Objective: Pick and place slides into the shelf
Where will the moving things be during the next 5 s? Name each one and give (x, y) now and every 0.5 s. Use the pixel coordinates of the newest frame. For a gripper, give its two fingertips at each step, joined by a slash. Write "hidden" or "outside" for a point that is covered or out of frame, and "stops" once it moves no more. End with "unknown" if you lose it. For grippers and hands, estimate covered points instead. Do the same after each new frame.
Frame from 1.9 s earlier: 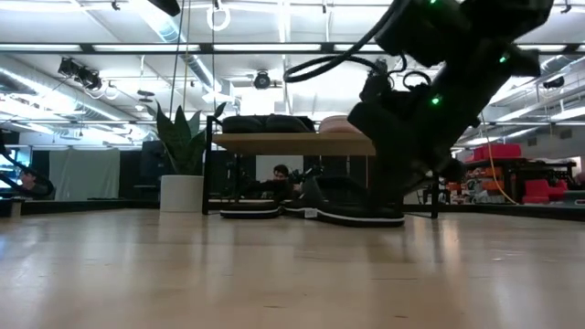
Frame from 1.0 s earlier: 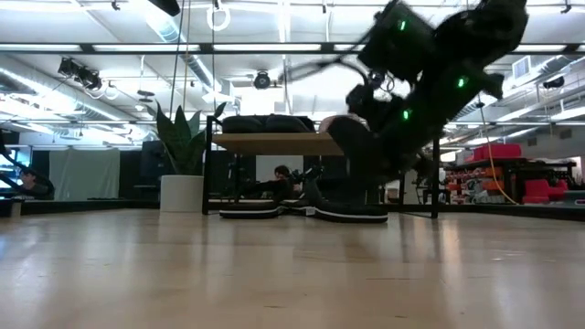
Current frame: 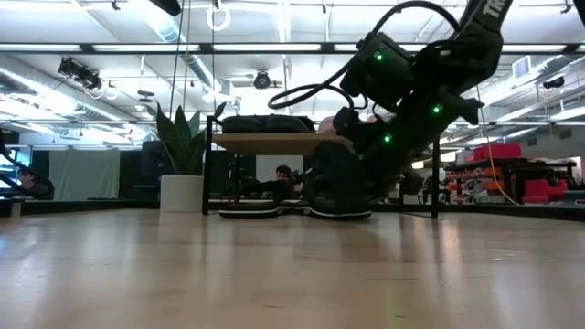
black slide with white stripe: (331, 200) (326, 199) (323, 200) (324, 200) (322, 200) stops
robot's left gripper: (176, 12)/(176, 12) (178, 12)/(178, 12) (178, 12)/(178, 11) (178, 12)/(178, 12) (179, 13)/(179, 12) (190, 15)/(190, 14) (179, 2)/(179, 2) outside outside outside outside
robot's right gripper: (337, 214)/(337, 214) (318, 211)/(318, 211) (307, 204)/(307, 204) (308, 201)/(308, 201) (314, 209)/(314, 209) (288, 174)/(289, 175) outside (439, 9)/(438, 11) outside outside (487, 17)/(485, 18)

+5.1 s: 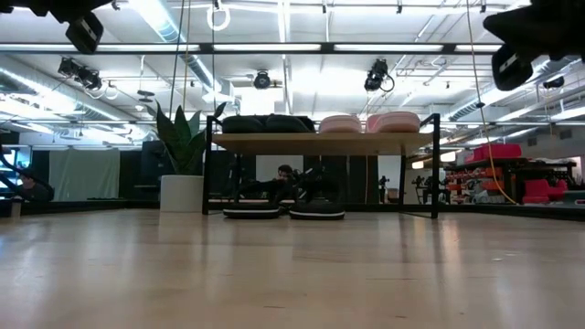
robot's left gripper: outside outside outside outside (108, 3)/outside (109, 39)/(105, 34) (108, 45)/(105, 42) stops
robot's right gripper: (486, 21)/(485, 23) (483, 26)/(482, 28) (483, 26)/(482, 28) (483, 26)/(482, 28) (483, 27)/(482, 28) (482, 44)/(481, 45) (482, 51)/(481, 52) stops

